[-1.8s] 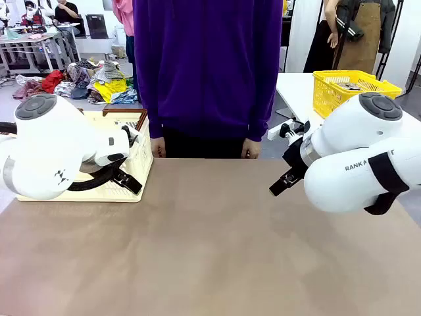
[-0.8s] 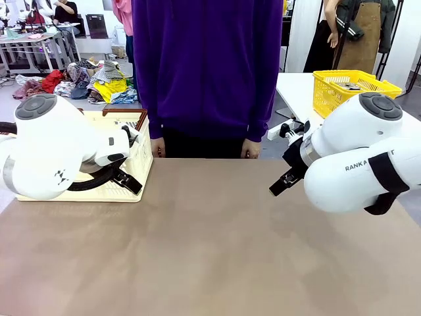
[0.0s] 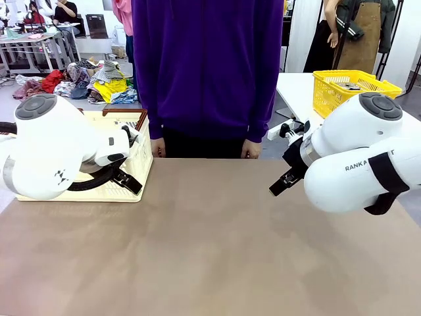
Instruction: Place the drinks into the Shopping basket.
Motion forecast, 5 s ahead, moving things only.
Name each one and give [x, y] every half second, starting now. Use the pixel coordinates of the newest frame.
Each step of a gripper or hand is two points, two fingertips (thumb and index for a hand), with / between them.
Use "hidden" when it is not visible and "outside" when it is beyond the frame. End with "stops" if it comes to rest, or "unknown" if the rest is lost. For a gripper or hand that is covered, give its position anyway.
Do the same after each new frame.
green soda can: [339, 98] [339, 98] [339, 98] [339, 98] [339, 98] [339, 98] [339, 98] [339, 98] [338, 76] [355, 16] [285, 99]
hand on the left: [164, 157]/[159, 159] [164, 157]/[159, 159] [164, 157]/[159, 159] [165, 157]/[160, 159] [168, 157]/[162, 159] [186, 158]/[179, 163] [198, 158]/[193, 163] [197, 157]/[193, 161] [192, 157]/[186, 161] [189, 158]/[183, 163] [162, 156]/[158, 158]
hand on the right: [242, 157]/[249, 159] [243, 157]/[249, 159] [243, 157]/[250, 159] [243, 157]/[250, 159] [247, 156]/[253, 158] [257, 135]/[264, 138] [304, 100]/[313, 102] [339, 83]/[349, 84] [339, 69]/[346, 65] [349, 21]/[362, 15] [276, 92]/[287, 116]
robot's left gripper: [138, 194]/[117, 180] [139, 208]/[116, 199] [124, 150]/[109, 161] outside outside stops
robot's right gripper: [294, 180]/[272, 194] [289, 194]/[266, 202] [306, 170]/[294, 151] outside outside stops

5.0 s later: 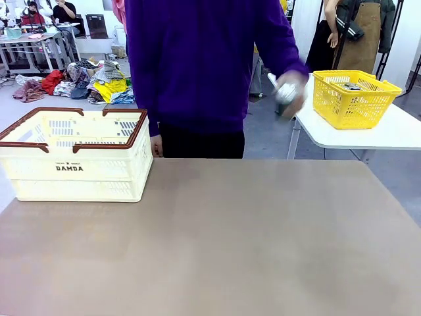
green soda can: [285, 99] [240, 174] [212, 220] stops
hand on the left: [162, 156]/[158, 158] [157, 143]/[154, 145] [154, 138]/[151, 140] [153, 141]/[151, 144] [154, 142]/[151, 145] [156, 145]/[153, 147] [169, 151]/[166, 153] [181, 150]/[178, 153] [182, 147]/[179, 150] outside outside
hand on the right: [276, 92]/[287, 116] [223, 172]/[224, 187] [191, 221]/[186, 229] [194, 219]/[189, 229] [200, 203]/[199, 213] [210, 167]/[215, 171] [252, 155]/[257, 157] [260, 156]/[264, 158] [259, 155]/[264, 157] [255, 152]/[260, 155] [255, 146]/[259, 149]
robot's left gripper: outside outside outside outside outside outside [24, 117]/[20, 139] [156, 165]/[139, 160] [161, 165]/[144, 159] [170, 178]/[163, 162] [189, 190]/[195, 164]

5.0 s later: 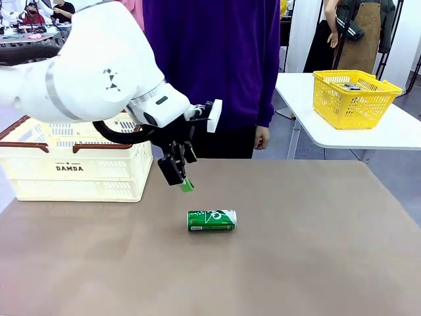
green soda can: [212, 220] [212, 220] [212, 220] [212, 220] [212, 226] [212, 232] [212, 230] [205, 209] [153, 154] [41, 147] [45, 150]
green soda can: [349, 99] [349, 99] [349, 99] [349, 99] [353, 76] [357, 52] [337, 67] [317, 84] [289, 95] [253, 123] [237, 197]
hand on the left: outside [203, 157]/[198, 159] outside outside outside outside outside outside [174, 149]/[169, 152] [169, 149]/[166, 152] [166, 143]/[164, 146]
hand on the right: [255, 146]/[259, 149] [280, 111]/[286, 115] [345, 79]/[358, 80] [344, 86]/[356, 84] [349, 65]/[359, 60] [355, 44]/[362, 36] [344, 53]/[349, 57] [327, 70]/[334, 79] [283, 83]/[303, 90] [250, 115]/[257, 135] [225, 200]/[248, 213]
robot's left gripper: [189, 190]/[195, 164] [192, 193]/[197, 167] [201, 217]/[205, 191] [212, 238]/[217, 213] [210, 246]/[214, 223] [211, 246]/[215, 224] [210, 244]/[212, 231] [208, 235]/[210, 222] [148, 172]/[154, 160] [34, 165]/[43, 153] [48, 169]/[57, 157]

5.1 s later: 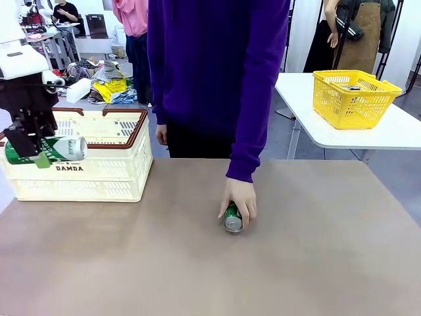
green soda can: [46, 150] [57, 116] [85, 124] [86, 148] [84, 174] [84, 178] [84, 182] [84, 185] stops
hand on the left: [166, 142]/[163, 145] [165, 143]/[162, 145] [164, 145]/[162, 147] [168, 151]/[164, 154] [177, 151]/[174, 155] [182, 149]/[180, 151] [178, 150]/[175, 152] [175, 150]/[171, 153] [172, 153]/[168, 156] [177, 155]/[172, 158] [190, 157]/[184, 159]
hand on the right: [220, 217]/[246, 228] [218, 218]/[247, 231] [221, 206]/[252, 221] [258, 153]/[265, 155] [255, 149]/[259, 152] [261, 156]/[266, 158] [257, 155]/[262, 157] [253, 154]/[259, 156] [248, 153]/[253, 155] [250, 150]/[255, 152] [272, 126]/[276, 127]
robot's left gripper: [46, 167]/[55, 155] [66, 130]/[69, 121] [85, 139]/[89, 129] [86, 163]/[91, 155] [87, 171]/[92, 163] [88, 172]/[93, 164] [86, 171]/[93, 159] [85, 165]/[92, 152] [57, 119]/[66, 110] [0, 133]/[24, 126] outside/[14, 152]

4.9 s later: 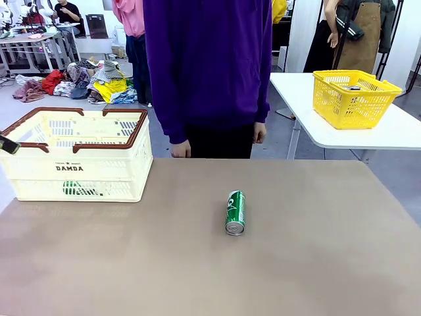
blue Pocari Sweat can: [353, 103] [353, 103] [353, 103] [353, 103] [354, 97] [352, 64] [343, 46] [264, 104] [245, 109] [208, 166] [179, 214]
hand on the left: [189, 157]/[184, 159] [193, 157]/[188, 160] [192, 157]/[186, 159] [189, 156]/[184, 159] [188, 156]/[183, 159] [186, 156]/[180, 159] [183, 155]/[177, 159] [173, 154]/[168, 157] [168, 153]/[164, 156] [166, 146]/[163, 149] [164, 141]/[162, 144]
hand on the right: [255, 141]/[259, 143] [339, 68]/[348, 65] [349, 86]/[365, 84] [353, 89]/[362, 86] [353, 88]/[362, 83] [351, 50]/[364, 50] [341, 27]/[361, 32] [255, 96]/[274, 103] [235, 103]/[251, 113] [200, 165]/[203, 177] [172, 214]/[165, 228]
robot's left gripper: [1, 150]/[18, 151] outside/[13, 149] outside/[11, 149] outside/[11, 150] [1, 135]/[13, 150] [111, 104]/[97, 129] [231, 148]/[200, 164] [228, 167]/[196, 179] [149, 137]/[119, 154] outside outside

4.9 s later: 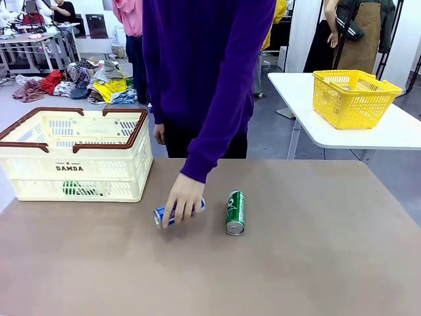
blue Pocari Sweat can: [179, 213] [180, 217] [181, 222] [182, 226] stops
hand on the left: [164, 141]/[162, 144] [164, 140]/[162, 143] [163, 139]/[161, 142] [163, 138]/[161, 141] [172, 144]/[170, 147] [181, 149]/[177, 152] [184, 148]/[181, 151] outside [178, 147]/[175, 149] [175, 149]/[171, 152] [174, 151]/[170, 153]
hand on the right: [172, 214]/[164, 227] [172, 213]/[168, 230] [171, 213]/[171, 232] [171, 212]/[174, 234] [225, 177]/[228, 189] [266, 151]/[270, 154] [260, 156]/[265, 158] [262, 155]/[267, 158] [266, 155]/[270, 158] [255, 156]/[259, 159] outside
robot's left gripper: outside outside outside [7, 93]/outside outside [63, 88]/[42, 128] [183, 132]/[150, 157] [245, 183]/[210, 192] [257, 196]/[224, 197] [259, 198]/[227, 194] [254, 213]/[224, 208]

